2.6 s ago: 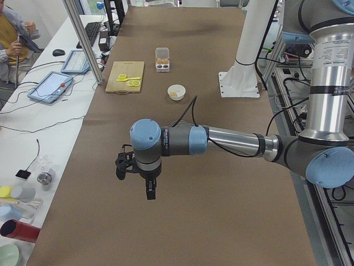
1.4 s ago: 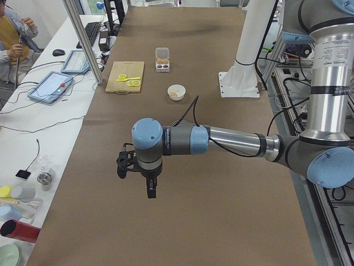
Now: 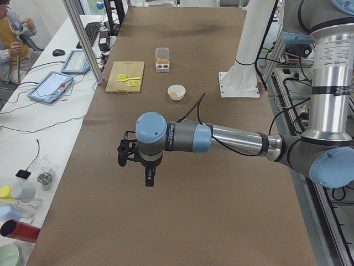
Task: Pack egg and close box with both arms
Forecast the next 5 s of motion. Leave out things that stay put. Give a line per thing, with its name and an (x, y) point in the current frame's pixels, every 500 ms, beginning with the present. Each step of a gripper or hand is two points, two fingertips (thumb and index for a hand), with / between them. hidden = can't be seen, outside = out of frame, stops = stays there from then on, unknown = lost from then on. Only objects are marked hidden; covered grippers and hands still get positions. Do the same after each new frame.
robot's left gripper: (150, 182)/(151, 161) (149, 142)/(154, 125) (158, 98)/(165, 86) (170, 88)/(176, 81) (172, 92)/(178, 88) (172, 92)/(177, 89) (172, 94)/(177, 90) (173, 95)/(177, 91) (173, 95)/(177, 92) (173, 96)/(177, 93) (172, 90)/(176, 87)
robot's right gripper: (179, 6)/(180, 1) (179, 7)/(179, 2) (179, 10)/(179, 6) stops

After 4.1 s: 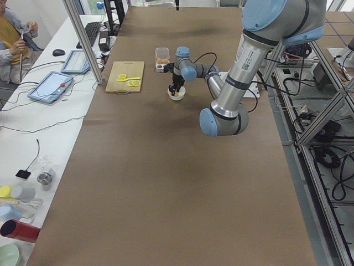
brown egg: (175, 94) (175, 91) (174, 86) (170, 77) (166, 69) (164, 64) (162, 61) (161, 59) (161, 61) (164, 62) (166, 62)
metal reacher stick: (22, 54) (22, 54) (24, 54) (28, 52) (33, 50) (37, 48) (40, 46) (37, 45) (32, 44) (37, 38) (41, 34)
hand on the left: (23, 40)/(25, 43) (23, 40)/(26, 43) (24, 43)/(27, 46) (27, 52)/(30, 54) (29, 60)/(32, 62) (31, 62)/(34, 64) (33, 61)/(35, 63) (33, 51)/(36, 53) (31, 40)/(36, 42) (29, 54)/(33, 57) (28, 64)/(31, 68)
hand on the right: (30, 26)/(27, 24) (30, 26)/(28, 23) (31, 27)/(29, 24) (35, 30)/(33, 28) (39, 32)/(37, 31) (42, 33)/(39, 32) (44, 33)/(41, 31) (41, 31)/(39, 29) (35, 28)/(35, 25) (39, 24)/(41, 21) (42, 23)/(45, 20)
robot's left gripper: (173, 95)/(177, 92) (173, 95)/(177, 93) (172, 86)/(176, 84) (170, 77)/(174, 74) (166, 69)/(170, 66) (161, 62)/(164, 58) (160, 59)/(163, 56) (160, 60)/(163, 57) (159, 62)/(162, 59) (163, 65)/(166, 63) (165, 63)/(168, 61)
robot's right gripper: (178, 12)/(178, 8) (179, 12)/(178, 8) (178, 12)/(178, 9) (178, 12)/(178, 9) (178, 12)/(178, 9) (178, 12)/(178, 9) (178, 13)/(178, 10) (175, 14)/(174, 11) (172, 15)/(171, 12) stops

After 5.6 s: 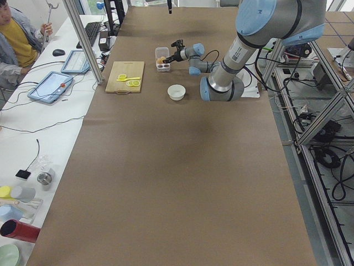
robot's left gripper: (163, 62)/(167, 60) (163, 64)/(166, 62) (164, 63)/(167, 61) (165, 62)/(168, 60) (163, 59)/(170, 54) (140, 61)/(148, 54) (129, 84)/(135, 73) (134, 109)/(138, 98) (123, 125)/(130, 113) (120, 135)/(128, 121) (119, 137)/(127, 122)
robot's right gripper: (171, 15)/(171, 12) (171, 15)/(171, 12) (171, 15)/(171, 12) (171, 15)/(171, 11) (171, 14)/(171, 11) (167, 14)/(168, 11) (160, 18)/(161, 14) (160, 32)/(161, 26) (165, 40)/(165, 39) (166, 46)/(166, 46) (165, 52)/(165, 52)

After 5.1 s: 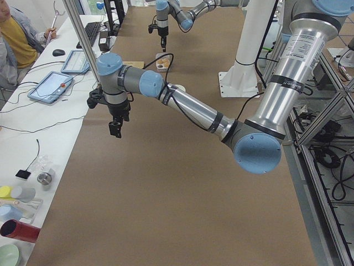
metal reacher stick: (51, 32) (48, 34) (39, 35) (32, 37) (29, 39) (28, 40) (29, 39) (30, 39) (30, 40) stops
hand on the left: outside (34, 50)/(38, 54) (28, 57)/(31, 60) (23, 61)/(27, 64) (22, 64)/(25, 67) (22, 65)/(25, 67) (23, 65)/(26, 67) (24, 64)/(28, 66) (25, 64)/(29, 67) stops
hand on the right: (49, 30)/(54, 29) (48, 29)/(53, 29) (41, 27)/(43, 25) (36, 25)/(35, 23) (32, 25)/(31, 23) (30, 25)/(30, 23) (30, 24)/(32, 22) (30, 23)/(34, 21) (31, 23)/(34, 21) stops
robot's left gripper: (119, 137)/(127, 122) (117, 137)/(124, 122) (121, 146)/(127, 130) (128, 169)/(135, 150) (134, 178)/(140, 159) (138, 192)/(143, 172) (140, 196)/(145, 176) (139, 195)/(144, 175) (138, 193)/(144, 173) stops
robot's right gripper: (164, 53)/(164, 53) (161, 51)/(161, 51) (153, 28)/(153, 28) (159, 10)/(159, 10) (166, 7)/(166, 6) (167, 7)/(167, 3) (168, 7)/(169, 3) (171, 8)/(171, 4) stops

